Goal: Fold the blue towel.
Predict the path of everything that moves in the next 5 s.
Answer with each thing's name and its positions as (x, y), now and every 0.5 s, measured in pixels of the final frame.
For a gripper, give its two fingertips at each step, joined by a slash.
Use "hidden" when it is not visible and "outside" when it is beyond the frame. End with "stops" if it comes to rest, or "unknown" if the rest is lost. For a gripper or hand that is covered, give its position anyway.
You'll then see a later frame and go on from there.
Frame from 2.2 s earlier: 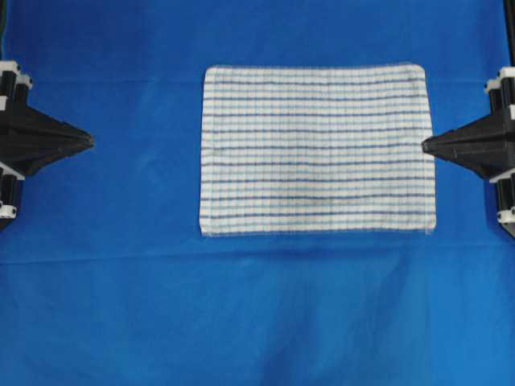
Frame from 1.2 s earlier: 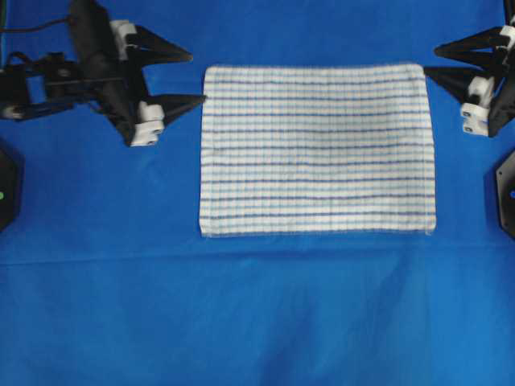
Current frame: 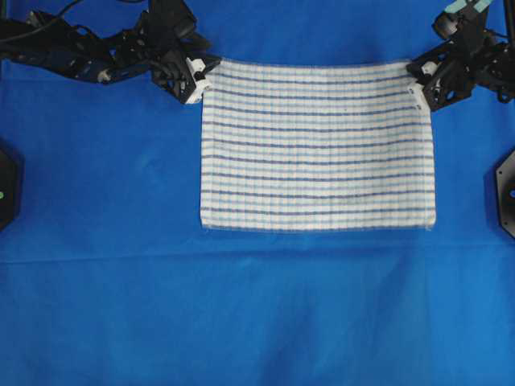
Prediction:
blue-striped white towel: (317, 146) (317, 146) (318, 143) (318, 165) (318, 179) stops
robot's left gripper: (212, 47)/(222, 62) (219, 59)/(221, 63) (219, 49)/(221, 53) (216, 102)/(218, 107) (216, 171)/(216, 177) (215, 195)/(215, 200) (218, 188)/(218, 196) (221, 137)/(227, 178) (221, 126)/(229, 166) (214, 122)/(224, 158) (219, 140)/(220, 144)
robot's right gripper: (406, 75)/(424, 60) (408, 70)/(419, 60) (415, 60)/(427, 50) (429, 109)/(439, 97) (427, 166)/(434, 152) (428, 197)/(434, 183) (423, 200)/(431, 183) (412, 175)/(431, 140) (417, 157)/(441, 123) (413, 160)/(435, 126) (417, 148)/(425, 134)

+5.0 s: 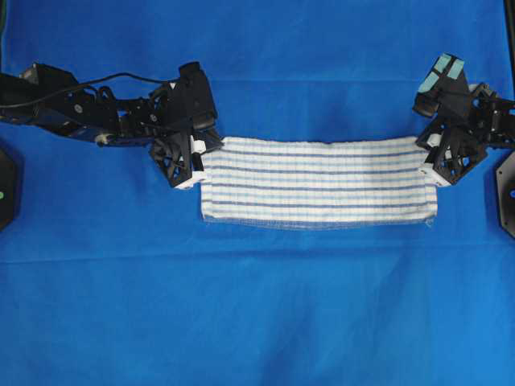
blue-striped white towel: (318, 183) (315, 178) (321, 159) (328, 141) (322, 138) (320, 141) (355, 149) (355, 153) (331, 153) (321, 153) (311, 154)
robot's left gripper: (219, 140)/(220, 144) (214, 139)/(215, 143) (218, 128)/(219, 132) (225, 144)/(225, 149) (270, 218)/(269, 223) (319, 242)/(319, 248) (358, 250)/(358, 255) (395, 255)/(395, 260) (323, 250)/(323, 255) (307, 250)/(307, 255) (288, 253)/(291, 286)
robot's right gripper: (417, 148)/(425, 134) (415, 140)/(424, 127) (433, 116)/(442, 101) (426, 111)/(435, 96) (386, 58)/(397, 44) (330, 21)/(341, 7) (344, 24)/(354, 9) (367, 33)/(378, 18) (303, 39)/(312, 25) (284, 41)/(293, 26) (279, 49)/(300, 12)

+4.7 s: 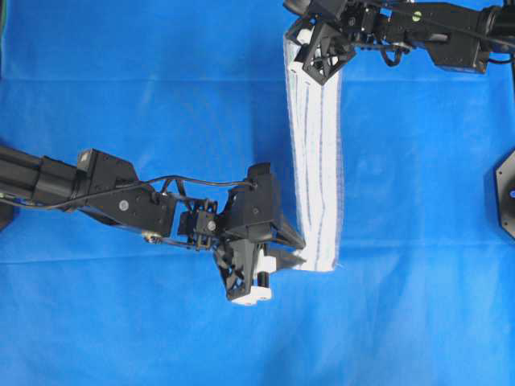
blue-striped white towel: (316, 153) (307, 155) (297, 157) (295, 158) (295, 158) (295, 158) (295, 158) (295, 158) (295, 159) (295, 144) (295, 146)
robot's left gripper: (306, 247)/(307, 265) (268, 251)/(271, 285) (240, 190)/(236, 230) (204, 114)/(206, 153) (217, 109)/(221, 149) (256, 38)/(275, 83) (263, 31)/(285, 68) (271, 49)/(275, 56) (276, 56)/(278, 61) (274, 30)/(276, 34) (277, 36)/(279, 41)
robot's right gripper: (283, 42)/(295, 22) (284, 49)/(306, 11) (322, 108)/(338, 62) (366, 146)/(375, 97) (360, 129)/(373, 83) (338, 73)/(364, 33) (326, 68)/(352, 36) (328, 67)/(342, 48) (327, 67)/(337, 55) (328, 47)/(338, 35) (331, 48)/(340, 35)

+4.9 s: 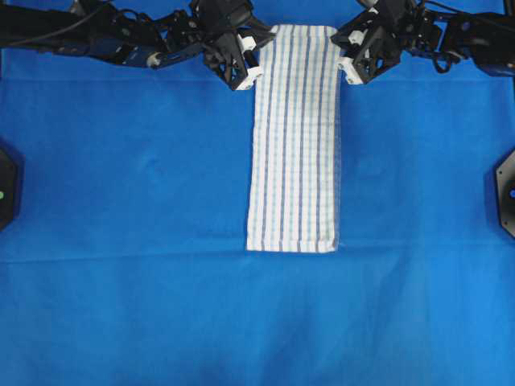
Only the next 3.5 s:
blue-striped white towel: (295, 140) (295, 166) (295, 185) (295, 194) stops
robot's left gripper: (275, 30)/(278, 35) (274, 84)/(275, 90) (267, 169)/(267, 175) (263, 219)/(262, 225) (262, 223)/(261, 228) (263, 202)/(260, 240) (224, 188)/(219, 231) (139, 165)/(131, 212)
robot's right gripper: (330, 44)/(340, 31) (338, 93)/(346, 78) (343, 167)/(347, 150) (340, 211)/(343, 194) (335, 219)/(338, 202) (323, 241)/(328, 198) (362, 222)/(363, 171) (424, 207)/(421, 153)

